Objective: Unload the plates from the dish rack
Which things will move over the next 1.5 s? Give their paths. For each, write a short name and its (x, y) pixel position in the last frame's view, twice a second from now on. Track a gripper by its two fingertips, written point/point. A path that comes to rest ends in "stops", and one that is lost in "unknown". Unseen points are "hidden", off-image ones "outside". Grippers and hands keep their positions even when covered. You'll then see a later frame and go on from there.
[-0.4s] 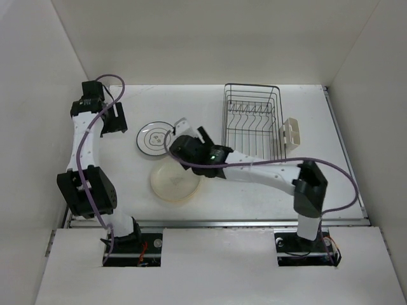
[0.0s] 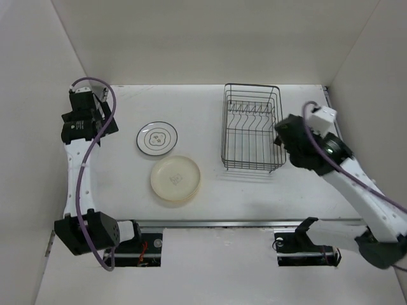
robot's left gripper: (85, 136)/(109, 128) (85, 141)/(111, 135) (82, 153)/(110, 151) unknown
robot's right gripper: (286, 136)/(309, 147) (307, 141)/(329, 155) (306, 147)/(331, 157) unknown

